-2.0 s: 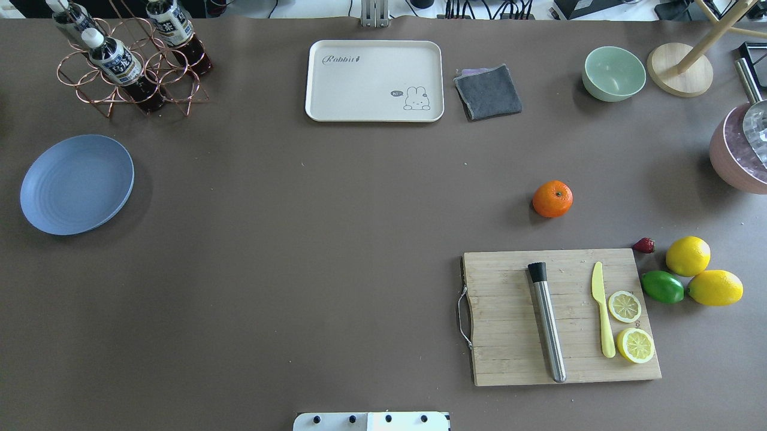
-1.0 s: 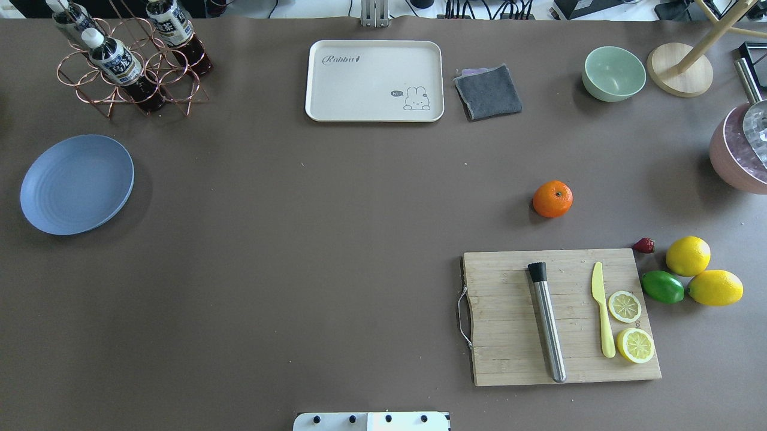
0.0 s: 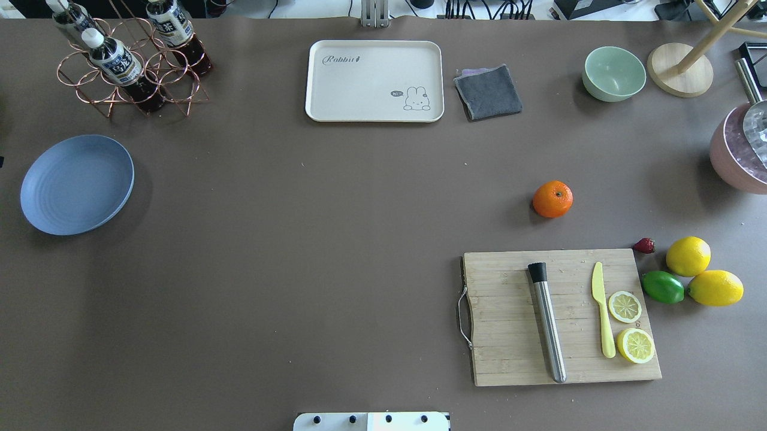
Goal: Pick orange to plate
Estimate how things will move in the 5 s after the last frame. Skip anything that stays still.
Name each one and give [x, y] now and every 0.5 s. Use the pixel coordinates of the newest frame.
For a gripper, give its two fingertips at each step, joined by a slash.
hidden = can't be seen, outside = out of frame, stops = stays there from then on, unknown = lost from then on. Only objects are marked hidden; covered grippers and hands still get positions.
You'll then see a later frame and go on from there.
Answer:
blue plate: [77, 184] [77, 184] [77, 188] [79, 199] [82, 207] [100, 173] [152, 162] [249, 181] [335, 203] [375, 221] [382, 226]
robot's left gripper: outside [9, 177]/[44, 183] [16, 187]/[50, 194] [25, 192]/[47, 196] [36, 195]/[38, 195] [32, 163]/[34, 163] [91, 159]/[92, 158] [191, 185]/[193, 185] [276, 206]/[278, 206] [317, 227]/[319, 227] [311, 219]/[332, 213]
robot's right gripper: outside outside outside outside outside outside outside [704, 110]/[750, 117] [620, 123]/[666, 129] [591, 139]/[636, 145] [562, 157]/[606, 162]

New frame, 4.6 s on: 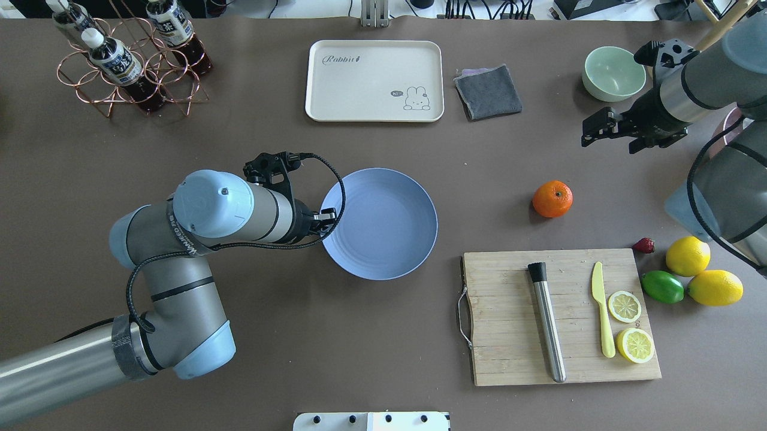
orange: [552, 199] [552, 199] [552, 199] [552, 199] [551, 197] [533, 179] [498, 169] [436, 198] [395, 220] [384, 225] [381, 225]
robot's left gripper: [320, 228]/[322, 227] [305, 215]/[335, 207] [293, 205]/[334, 193] [293, 201]/[334, 189] [293, 201]/[334, 189] [289, 197]/[330, 185] [230, 165]/[272, 162] [126, 122]/[170, 128] [5, 88]/[55, 100] outside/[25, 94] outside/[21, 98]
robot's right gripper: [585, 143]/[629, 149] [555, 162]/[598, 166] [536, 177]/[579, 179] [532, 190]/[575, 191] [528, 194]/[569, 195] [517, 178]/[550, 180] [479, 159]/[515, 163] [414, 192]/[450, 195] [376, 213]/[411, 216] [369, 217]/[403, 219] [364, 199]/[409, 203]

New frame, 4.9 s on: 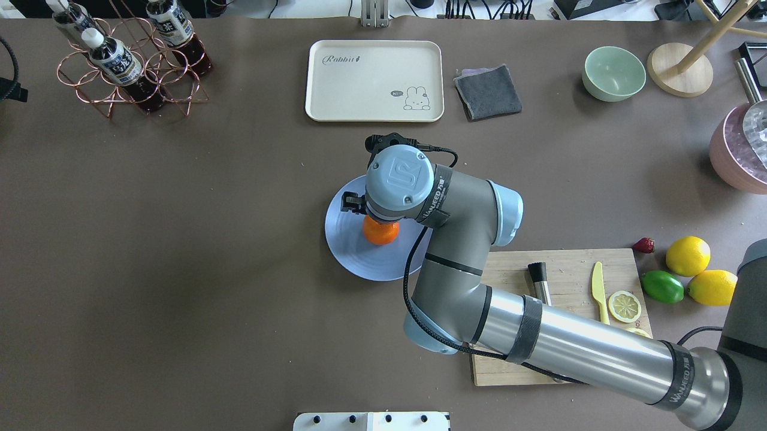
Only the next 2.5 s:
robot's left gripper: outside/[22, 96] outside/[9, 116] outside outside outside outside
robot's right gripper: [360, 208]/[404, 212] [411, 160]/[462, 165] [598, 134]/[651, 132] outside outside outside

